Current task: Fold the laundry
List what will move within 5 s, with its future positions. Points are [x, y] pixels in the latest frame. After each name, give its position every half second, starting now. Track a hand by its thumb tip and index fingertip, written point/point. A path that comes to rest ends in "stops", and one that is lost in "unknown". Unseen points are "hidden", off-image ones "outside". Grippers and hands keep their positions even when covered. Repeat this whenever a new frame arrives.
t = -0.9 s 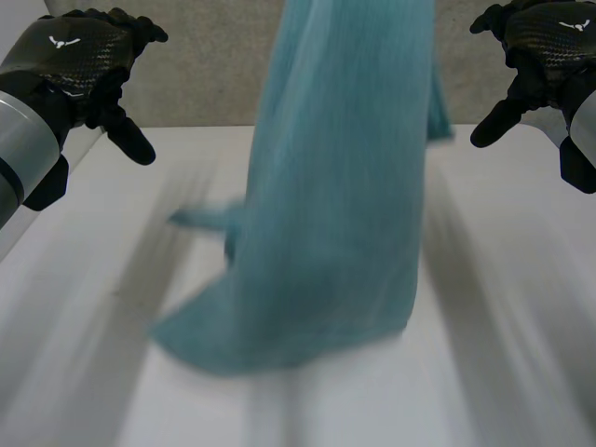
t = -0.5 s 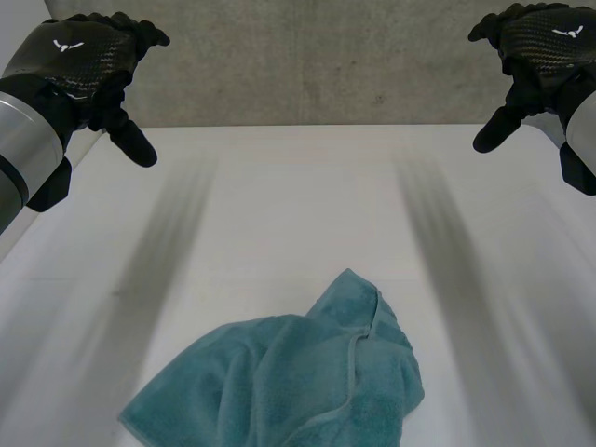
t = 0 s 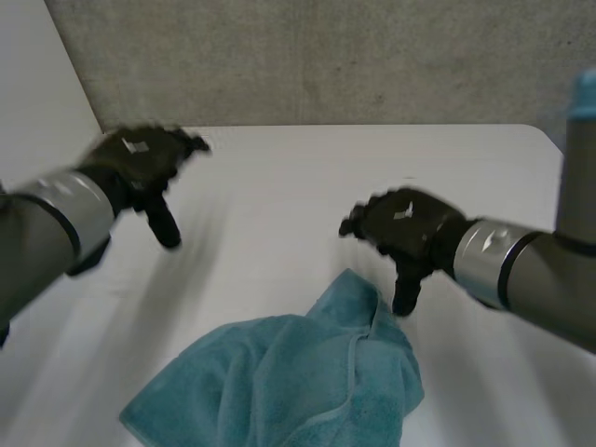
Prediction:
teal towel: [293, 382] [293, 382] [318, 251] [304, 197] [264, 181] [282, 170] [315, 217] [340, 275] [340, 270] [326, 264] [319, 261]
left robot hand: [172, 242]/[205, 147] [304, 410]/[368, 322] [249, 251]/[279, 207] [206, 181]/[215, 162] [215, 83]/[225, 75] [200, 21]/[210, 9] [168, 95]/[176, 77] [146, 197]/[151, 182] [150, 193]/[155, 178] [152, 195]/[156, 179] [154, 199]/[159, 183]
right robot hand: [401, 310]/[343, 231] [427, 393]/[380, 318] [413, 203]/[389, 129] [403, 170]/[388, 93] [386, 269]/[376, 186] [418, 223]/[413, 171] [447, 213]/[434, 173] [449, 262]/[423, 203] [459, 355]/[436, 313] [488, 357]/[466, 312] [496, 320]/[473, 274]

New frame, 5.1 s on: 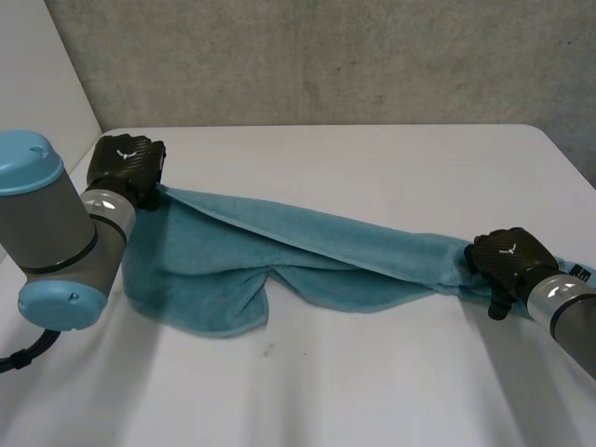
teal towel: [319, 261] [335, 259] [323, 247] [312, 235] [300, 223] [302, 226] [302, 228] stops
left robot hand: [155, 199]/[159, 183] [154, 199]/[158, 183] [151, 228]/[160, 206] [149, 256]/[161, 229] [147, 285]/[163, 251] [138, 288]/[159, 241] [136, 270]/[164, 222] [145, 269]/[185, 232] [145, 271]/[182, 237] [137, 261]/[165, 237] [114, 280]/[145, 248]
right robot hand: [496, 314]/[473, 268] [531, 222]/[515, 194] [517, 233]/[504, 208] [504, 244]/[492, 222] [490, 255]/[481, 237] [513, 252]/[504, 235] [519, 256]/[511, 239] [514, 265]/[505, 248] [513, 268]/[505, 252] [513, 269]/[505, 252] [510, 272]/[501, 255]

